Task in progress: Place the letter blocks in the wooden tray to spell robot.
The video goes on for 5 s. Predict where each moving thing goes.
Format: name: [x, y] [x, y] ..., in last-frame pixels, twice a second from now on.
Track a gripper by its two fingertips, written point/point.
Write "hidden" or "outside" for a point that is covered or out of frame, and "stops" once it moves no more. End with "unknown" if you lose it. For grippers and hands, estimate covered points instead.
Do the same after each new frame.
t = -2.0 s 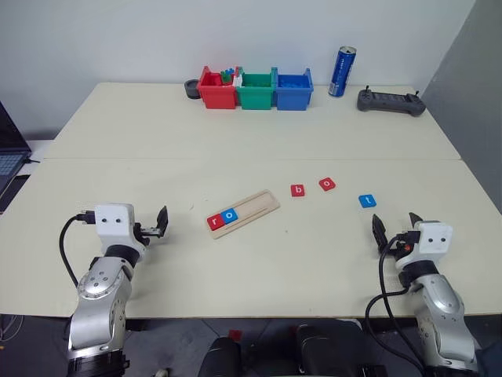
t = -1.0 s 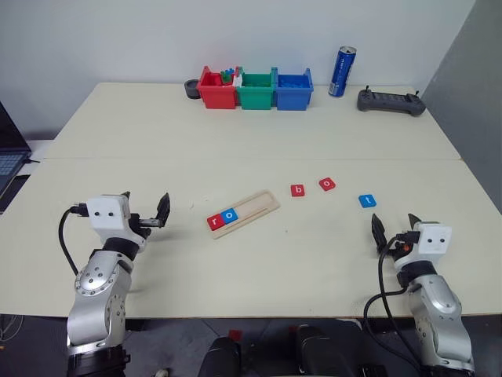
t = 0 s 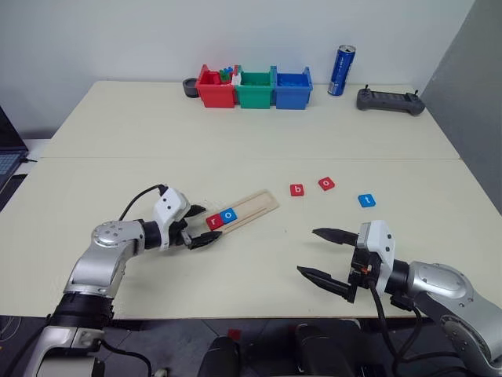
wooden tray: [242, 214] [241, 214] [242, 220] [271, 244] [282, 246] [293, 247] [293, 247] [292, 247] stops
red letter r block: [215, 221] [214, 221] [215, 228] [240, 243] [251, 242] [261, 242] stops
blue letter o block: [228, 216] [227, 216] [229, 222] [255, 242] [266, 242] [276, 243] stops
left gripper: [206, 209]/[223, 232] [213, 212]/[226, 237] [213, 218]/[223, 244] [243, 230]/[239, 261] [255, 230]/[250, 261] [267, 230]/[261, 262] [254, 223]/[253, 255] [231, 215]/[238, 246] [217, 208]/[230, 238] [217, 206]/[231, 236] [227, 205]/[238, 236]
right gripper: [296, 267]/[312, 231] [293, 272]/[307, 233] [293, 276]/[307, 236] [326, 282]/[339, 243] [332, 284]/[345, 245] [338, 287]/[350, 248] [340, 265]/[357, 232] [342, 234]/[365, 211] [345, 210]/[371, 194] [338, 210]/[365, 192] [358, 216]/[390, 197]

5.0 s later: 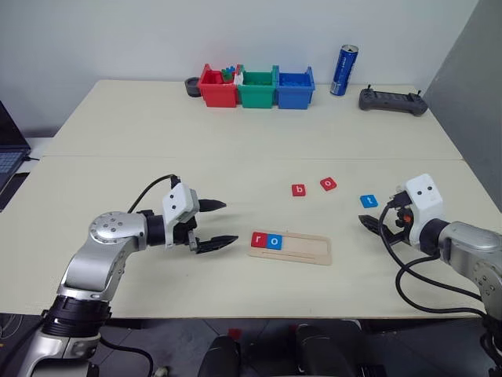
red letter b block: [298, 190] [298, 190] [298, 190] [298, 190] [296, 189] [296, 189] [302, 197] [318, 211] [350, 237] stops
left gripper: [227, 205]/[238, 236] [231, 203]/[242, 235] [232, 200]/[243, 232] [231, 200]/[242, 231] [209, 200]/[223, 229] [206, 203]/[219, 232] [212, 209]/[224, 240] [225, 219]/[234, 254] [243, 215]/[248, 253] [246, 214]/[253, 252] [236, 224]/[242, 261]
right gripper: [358, 216]/[390, 197] [362, 216]/[395, 198] [362, 210]/[393, 194] [353, 212]/[384, 197] [303, 197]/[330, 182] [283, 198]/[313, 186] [288, 202]/[313, 193] [312, 218]/[328, 210] [342, 241]/[359, 236] [336, 232]/[370, 226] [345, 249]/[359, 218]

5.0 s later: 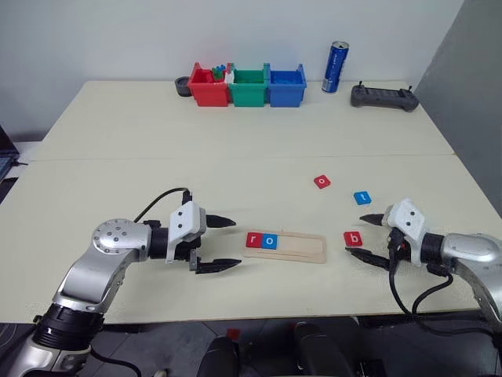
red letter b block: [353, 239] [353, 239] [328, 239] [288, 237] [289, 243] [289, 242] [285, 239] [288, 243] [285, 242] [283, 242] [281, 242]
left gripper: [236, 224]/[242, 261] [233, 227]/[238, 265] [229, 227]/[232, 265] [222, 225]/[223, 264] [226, 225]/[227, 265] [229, 220]/[231, 260] stops
right gripper: [345, 249]/[359, 218] [345, 252]/[350, 228] [322, 247]/[326, 231] [282, 246]/[286, 229] [285, 251]/[288, 234] [285, 251]/[288, 233] [280, 247]/[283, 226] [283, 253]/[289, 220] [286, 248]/[290, 228] [289, 243]/[290, 237] [293, 224]/[302, 216]

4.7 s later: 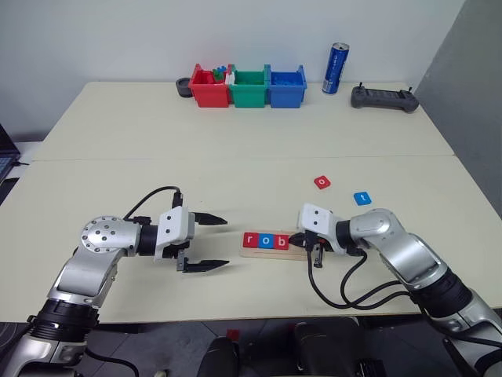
red letter o block: [322, 182] [322, 182] [322, 182] [325, 188] [332, 213] [343, 242] [347, 243] [347, 243] [346, 243] [332, 242] [312, 240]
right gripper: [288, 241]/[289, 238] [296, 213]/[311, 201] [304, 189]/[330, 173] [313, 192]/[334, 182] [324, 218]/[341, 211] [330, 237]/[357, 233] [336, 248]/[358, 230] [341, 260]/[352, 230] [341, 257]/[348, 232] [330, 251]/[334, 234] [310, 249]/[314, 232]

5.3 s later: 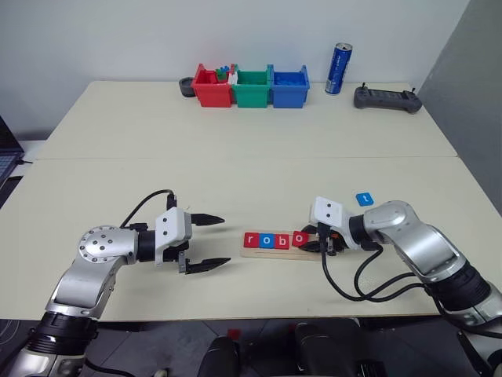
blue letter t block: [364, 199] [364, 199] [364, 199] [364, 199] [365, 200] [365, 200] [365, 200] [368, 200] [370, 200] [365, 224] [359, 236]
right gripper: [298, 247]/[302, 230] [298, 254]/[301, 226] [301, 250]/[304, 228] [310, 240]/[311, 235] [305, 240]/[306, 237] [310, 229]/[319, 223] [338, 203]/[367, 188] [356, 201]/[376, 196] [361, 202]/[379, 198] [356, 226]/[374, 221] [349, 245]/[366, 233]

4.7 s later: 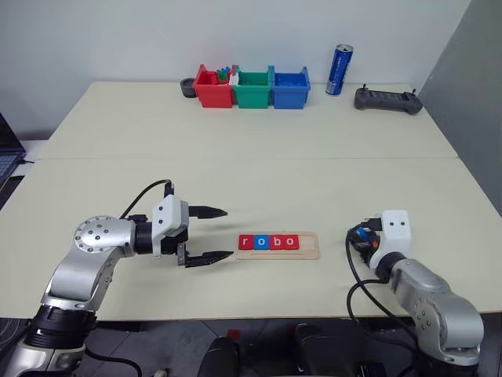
blue letter t block: [360, 235] [358, 236] [355, 238] [356, 240] [347, 237] [331, 232] [313, 241] [311, 244] stops
left gripper: [228, 214]/[234, 252] [229, 215]/[234, 253] [230, 216]/[235, 255] [231, 218]/[235, 256] [230, 220]/[235, 258] [230, 221]/[235, 260] [230, 220]/[235, 259] [230, 220]/[236, 258] [231, 219]/[237, 257] [228, 218]/[235, 256] [213, 220]/[222, 256]
right gripper: [351, 237]/[369, 232] [349, 250]/[363, 235] [347, 263]/[358, 238] [349, 257]/[358, 228] [342, 250]/[347, 226] [329, 241]/[331, 224] [312, 251]/[312, 232] [309, 252]/[309, 235] [308, 252]/[308, 231] [308, 255]/[308, 221] [318, 253]/[325, 218]

